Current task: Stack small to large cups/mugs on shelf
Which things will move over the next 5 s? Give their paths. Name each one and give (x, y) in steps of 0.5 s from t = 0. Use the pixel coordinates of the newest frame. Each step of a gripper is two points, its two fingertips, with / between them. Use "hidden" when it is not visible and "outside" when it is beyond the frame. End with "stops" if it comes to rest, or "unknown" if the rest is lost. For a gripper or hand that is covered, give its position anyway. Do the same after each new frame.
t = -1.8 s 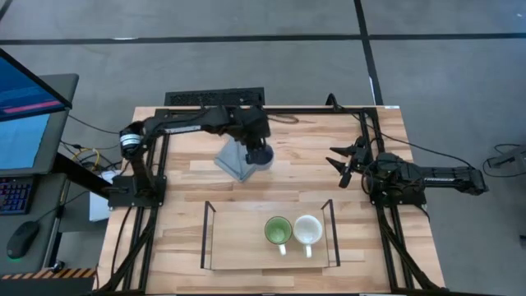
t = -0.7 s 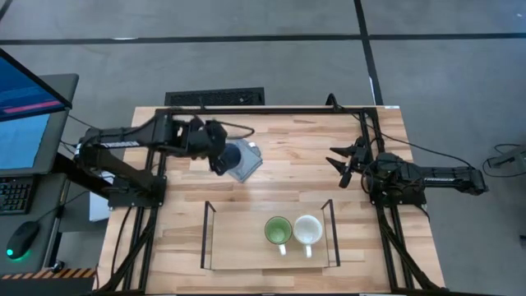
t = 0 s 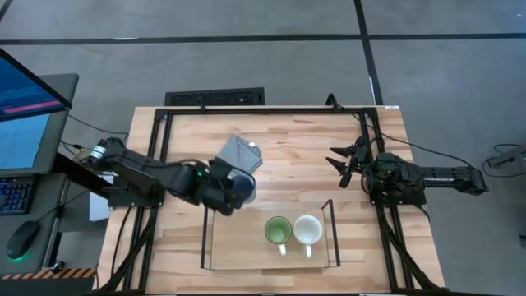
blue mug: (242, 190) (244, 203) (243, 214) (244, 221) (249, 226) (249, 229) stops
robot's left gripper: (233, 180)/(233, 180) (239, 194)/(239, 194) (236, 207)/(236, 207) (233, 215)/(234, 215) (239, 221)/(239, 221) (236, 223)/(236, 223) (239, 224)/(239, 224) (239, 225)/(239, 225) (241, 226)/(241, 226) stops

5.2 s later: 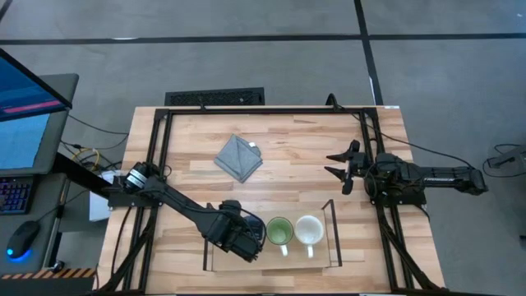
blue mug: (251, 233) (253, 235) (254, 236) (255, 237) (256, 238) (258, 241) stops
robot's left gripper: (241, 228)/(242, 228) (242, 233)/(244, 233) (242, 235)/(243, 235) (242, 235)/(243, 236) (241, 238)/(244, 238) (242, 243)/(251, 244) (245, 244)/(255, 245) (239, 244)/(249, 245) (246, 216)/(255, 220) (247, 174)/(255, 184) (241, 148)/(248, 158)
robot's right gripper: (325, 167)/(326, 157) (325, 167)/(326, 157) (325, 167)/(326, 157) (325, 167)/(326, 157) (325, 167)/(326, 157) (325, 167)/(326, 157) (324, 167)/(326, 157) (324, 167)/(326, 158) (325, 167)/(326, 157) (328, 158)/(331, 148) (330, 147)/(336, 138)

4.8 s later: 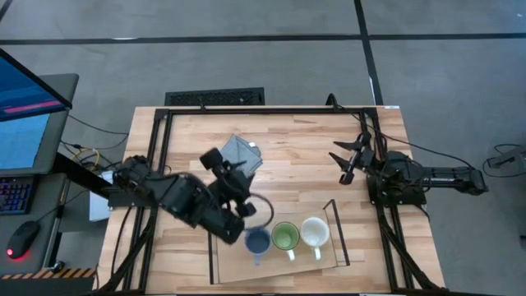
robot's left gripper: (246, 161)/(252, 172) (226, 137)/(234, 146) (208, 134)/(216, 142) (201, 130)/(208, 137) (196, 124)/(203, 130) (187, 112)/(195, 118) (179, 117)/(187, 121) (179, 123)/(187, 127) (183, 126)/(190, 130) stops
robot's right gripper: (329, 152)/(333, 142) (332, 142)/(338, 133) (336, 135)/(343, 127) (342, 125)/(350, 119) (349, 118)/(358, 113) (358, 112)/(367, 108) (362, 110)/(371, 107) (360, 112)/(370, 109) (358, 113)/(367, 110) stops

